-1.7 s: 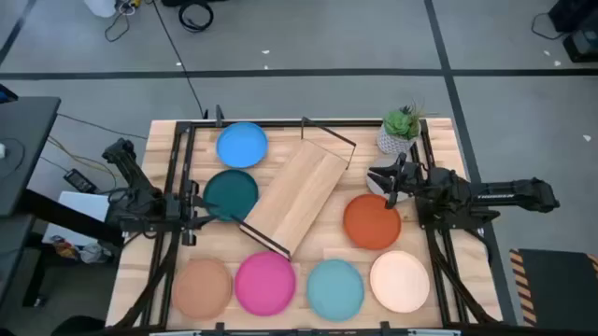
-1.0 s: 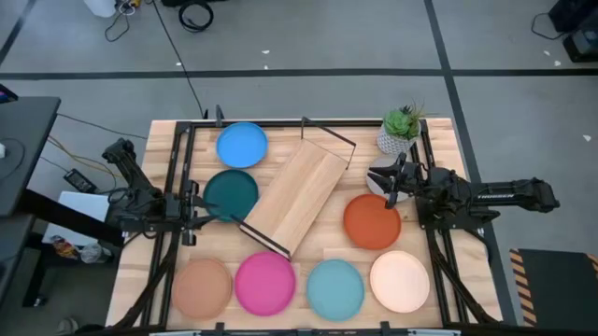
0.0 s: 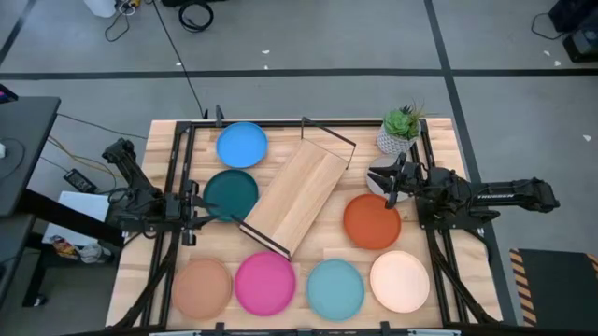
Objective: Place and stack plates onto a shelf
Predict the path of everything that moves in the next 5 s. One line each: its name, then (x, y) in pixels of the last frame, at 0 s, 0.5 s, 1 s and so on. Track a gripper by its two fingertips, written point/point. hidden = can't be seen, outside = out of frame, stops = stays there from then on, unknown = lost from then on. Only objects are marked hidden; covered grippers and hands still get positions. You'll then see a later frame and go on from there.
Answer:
robot's left gripper: (220, 208)/(220, 216) (220, 208)/(220, 216) (205, 218)/(202, 227) (206, 173)/(207, 179) (225, 180)/(226, 187) (259, 164)/(261, 169) (260, 153)/(263, 157) (261, 149)/(267, 157) (258, 152)/(263, 161) (256, 155)/(257, 157) (259, 159)/(259, 159)
robot's right gripper: (367, 173)/(369, 169) (367, 173)/(369, 169) (367, 173)/(369, 169) (378, 157)/(379, 153) (372, 166)/(372, 162) (356, 172)/(357, 168) (348, 181)/(348, 177) (344, 190)/(344, 186) (341, 200)/(341, 196) stops

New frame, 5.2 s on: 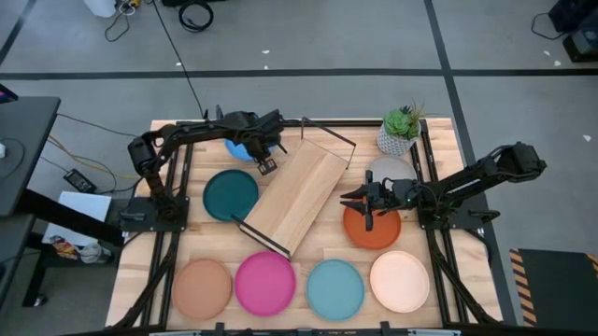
blue plate: (250, 138) (285, 156) (316, 170) stops
robot's left gripper: (265, 158)/(265, 158) (277, 181)/(277, 182) (297, 192)/(297, 192) (300, 189)/(299, 189) (303, 179)/(299, 187) (269, 181)/(268, 189) (226, 195)/(228, 202) (214, 223)/(215, 231) (215, 221)/(216, 232) (217, 215)/(216, 225) (215, 218)/(215, 219)

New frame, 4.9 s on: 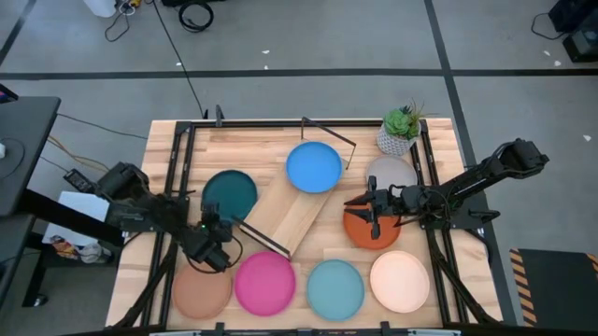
dark teal plate: (230, 196) (247, 186) (263, 177) (284, 170) (314, 172) (315, 168) stops
robot's left gripper: (216, 216)/(215, 220) (208, 211)/(208, 212) (226, 191)/(225, 192) (268, 188)/(267, 188) (291, 183)/(290, 184) (292, 176)/(290, 178) (304, 180)/(300, 188) (288, 241)/(281, 249) (241, 301)/(237, 312) (216, 308)/(218, 317) (243, 303)/(240, 312)

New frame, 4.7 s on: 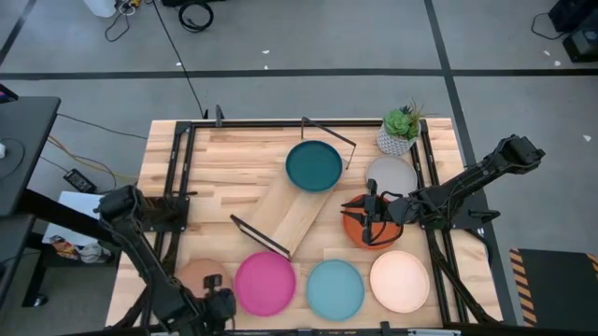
magenta plate: (265, 283) (265, 282) (265, 282) (275, 265) (291, 238) (304, 212) (308, 195) (312, 179) (315, 165) stops
robot's left gripper: (230, 308)/(229, 319) (246, 301)/(242, 309) (248, 300)/(244, 308) (248, 317)/(248, 318) (271, 310)/(271, 311) (289, 230)/(289, 231) (288, 187)/(287, 188) (292, 175)/(292, 176) (303, 177)/(297, 184) (327, 231)/(320, 236) (311, 287)/(304, 295)

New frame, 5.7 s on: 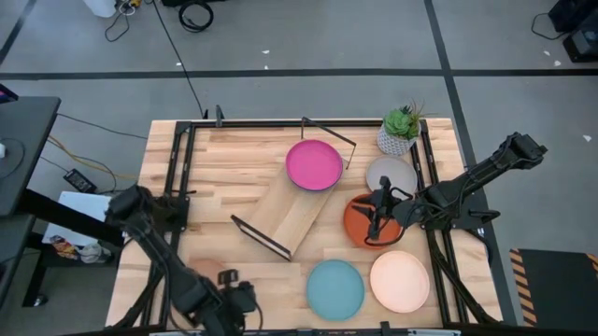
tan plate: (202, 288) (201, 288) (201, 288) (207, 284) (241, 262) (275, 239) (286, 213) (282, 184) (284, 206) (283, 213) (280, 214)
robot's left gripper: (245, 305)/(246, 316) (234, 305)/(238, 314) (220, 297)/(227, 303) (218, 296)/(224, 302) (226, 305)/(227, 306) (278, 293)/(278, 295) (295, 229)/(295, 229) (291, 207)/(291, 208) (282, 230)/(282, 231) (283, 236)/(282, 238) (286, 232)/(285, 238)

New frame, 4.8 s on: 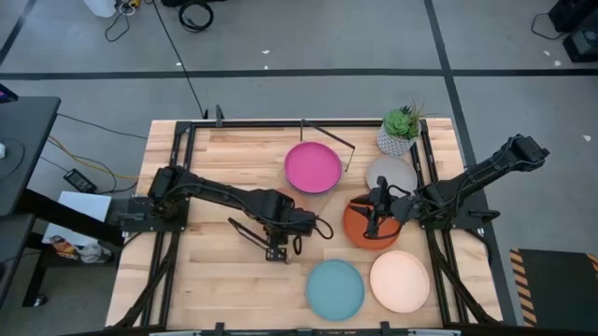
light teal plate: (335, 289) (335, 289) (335, 289) (335, 289) (335, 289) (335, 289) (333, 285) (313, 252) (288, 212) (284, 215) (281, 213)
robot's left gripper: (280, 235)/(280, 240) (311, 229)/(310, 236) (327, 284)/(323, 290) (317, 309)/(313, 313) (314, 308)/(309, 313) (312, 300)/(307, 305) (306, 302)/(306, 302) (328, 262)/(328, 263) (304, 231)/(305, 232) (299, 232)/(300, 233) (305, 226)/(307, 234)

